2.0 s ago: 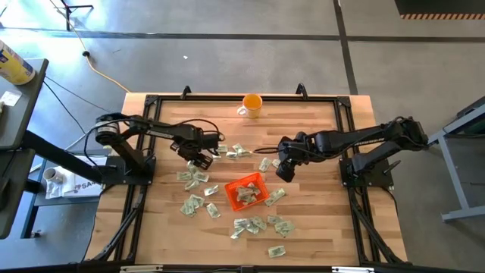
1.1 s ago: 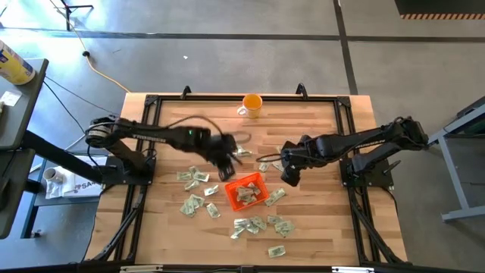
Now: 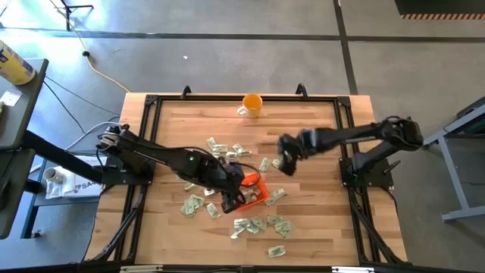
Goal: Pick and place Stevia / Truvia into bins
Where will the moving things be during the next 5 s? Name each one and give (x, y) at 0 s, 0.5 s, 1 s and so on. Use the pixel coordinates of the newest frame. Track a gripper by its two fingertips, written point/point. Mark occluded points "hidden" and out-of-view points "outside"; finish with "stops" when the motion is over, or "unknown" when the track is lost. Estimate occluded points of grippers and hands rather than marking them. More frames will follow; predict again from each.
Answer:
sweetener packet 3: (184, 176) hidden hidden hidden hidden hidden hidden hidden hidden hidden (245, 190)
robot's left gripper: (236, 182)/(240, 193) (222, 175)/(226, 183) (208, 170)/(211, 177) (201, 159)/(203, 161) (196, 169)/(199, 171) (179, 173)/(184, 179) (177, 172)/(183, 182) (182, 176)/(184, 179) (206, 174)/(206, 175) (238, 189)/(240, 193) (238, 203)/(241, 211)
robot's right gripper: (284, 161)/(291, 150) (280, 154)/(287, 144) (280, 153)/(281, 153) (261, 185)/(261, 185) (249, 191)/(251, 183) (251, 188)/(254, 176) (251, 185)/(254, 173) (251, 179)/(255, 167) (256, 178)/(259, 166) (289, 167)/(294, 153) (298, 197)/(300, 183)

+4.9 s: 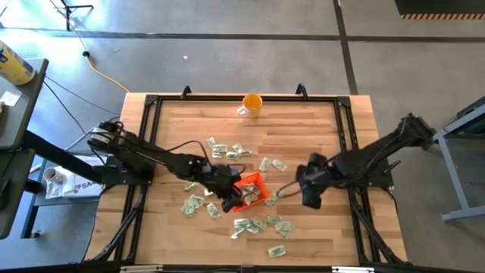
sweetener packet 4: (277, 194) (277, 193) (276, 193) (275, 192) (278, 182) (256, 182) (251, 190) stops
robot's left gripper: (240, 200)/(243, 207) (229, 214)/(230, 222) (222, 210)/(223, 217) (217, 204)/(219, 212) (216, 204)/(218, 212) (218, 190)/(221, 198) (215, 192)/(219, 198) (200, 175)/(203, 184) (206, 175)/(206, 184) (201, 173)/(201, 179) (210, 171)/(210, 172)
robot's right gripper: (301, 192)/(304, 177) (282, 197)/(281, 183) (282, 200)/(279, 187) (280, 192)/(280, 187) (286, 178)/(287, 177) (256, 188)/(256, 186) (269, 178)/(271, 168) (287, 188)/(290, 177) (291, 194)/(293, 183) stops

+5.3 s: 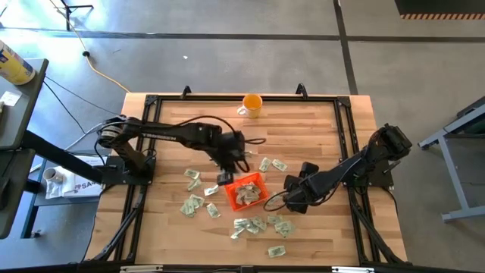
sweetener packet 6: (283, 226) (283, 226) (283, 226) (283, 226) hidden (281, 215) (283, 213) hidden hidden (260, 187) (253, 187)
sweetener packet 7: (286, 230) (286, 230) (286, 230) (286, 230) hidden hidden hidden hidden hidden (294, 215) (294, 215)
robot's left gripper: (236, 172)/(236, 172) (243, 200)/(243, 202) (231, 194)/(234, 205) (218, 191)/(219, 202) (212, 188)/(213, 198) (213, 187)/(214, 197) (211, 186)/(212, 196) (211, 186)/(213, 196) (211, 185)/(213, 195) (205, 169)/(208, 178) (191, 177)/(196, 184)
robot's right gripper: (297, 191)/(300, 180) (305, 206)/(306, 195) (289, 227)/(287, 215) (283, 232)/(283, 223) (284, 229)/(284, 228) (285, 217)/(285, 216) (288, 214)/(289, 202) (285, 212)/(286, 204) (280, 200)/(280, 200) (253, 191)/(253, 190) (250, 187)/(252, 179)

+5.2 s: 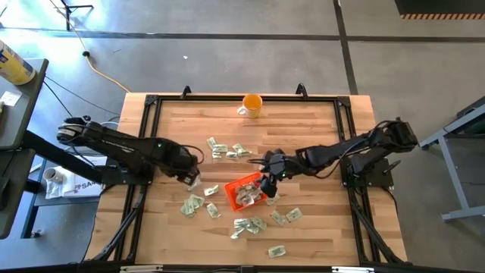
sweetener packet 10: hidden hidden hidden hidden (279, 165) hidden hidden hidden hidden (246, 190) (246, 190)
robot's left gripper: (177, 174)/(185, 178) (188, 167)/(189, 175) (189, 170)/(189, 178) (190, 172)/(190, 172) (232, 177)/(232, 177) (241, 191)/(242, 196) (214, 187)/(217, 200) (190, 189)/(193, 199) (181, 160)/(187, 165) (195, 141)/(201, 144) (209, 142)/(212, 148)
robot's right gripper: (256, 181)/(259, 173) (261, 178)/(266, 170) (263, 177)/(268, 169) (265, 178)/(270, 170) (284, 168)/(289, 160) (288, 172)/(291, 162) (274, 169)/(276, 160) (278, 165)/(278, 164) (253, 175)/(253, 173) (251, 182)/(256, 172) (260, 178)/(266, 166)

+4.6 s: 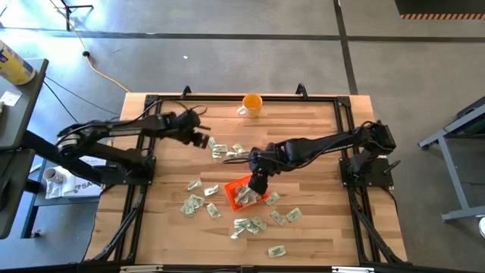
sweetener packet 7: (294, 215) (294, 215) (294, 215) (294, 215) (294, 215) (294, 215) (294, 215) (294, 215) hidden hidden (262, 193)
sweetener packet 11: (212, 143) (212, 143) (212, 143) hidden (210, 143) hidden hidden (243, 196) stops
sweetener packet 12: (221, 148) (221, 148) (221, 148) (217, 149) (212, 146) (211, 149) hidden (209, 149) stops
robot's left gripper: (197, 139)/(203, 141) (209, 137)/(212, 144) (206, 139)/(213, 141) (207, 142)/(213, 144) (205, 137)/(206, 137) (206, 140)/(206, 140) (241, 178)/(241, 179) (237, 191)/(242, 197) (219, 194)/(224, 201) (208, 183)/(212, 188) (188, 177)/(193, 182)
robot's right gripper: (253, 178)/(259, 167) (263, 177)/(268, 165) (265, 172)/(270, 160) (264, 169)/(270, 158) (265, 170)/(271, 158) (266, 169)/(271, 157) (276, 169)/(279, 156) (286, 194)/(284, 180) (296, 224)/(292, 211) (293, 209)/(293, 204) (267, 186)/(267, 186)

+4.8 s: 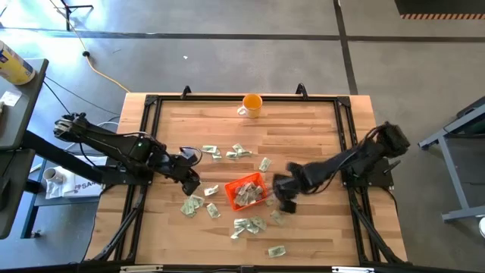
sweetener packet 7: (273, 196) (246, 190) stops
sweetener packet 8: (278, 218) (278, 218) (278, 218) (278, 218) (278, 218) (278, 218) hidden hidden hidden (252, 197) (248, 193)
sweetener packet 12: (209, 149) (209, 149) (209, 149) (209, 149) (223, 168) (237, 187) (243, 197) stops
robot's left gripper: (197, 179)/(201, 184) (188, 159)/(194, 165) (202, 149)/(206, 158) (206, 145)/(207, 153) (204, 156)/(205, 157) (236, 187)/(237, 190) (228, 194)/(233, 205) (195, 186)/(197, 195) (178, 175)/(182, 180) (181, 175)/(185, 181) (190, 183)/(194, 188)
robot's right gripper: (281, 192)/(282, 191) (251, 190)/(252, 185) (255, 188)/(261, 169) (266, 197)/(274, 179) (274, 197)/(281, 179) (286, 203)/(287, 184) (279, 229)/(278, 209) (278, 224)/(280, 213) (279, 207)/(280, 206) (253, 193)/(254, 186) (267, 197)/(272, 179)

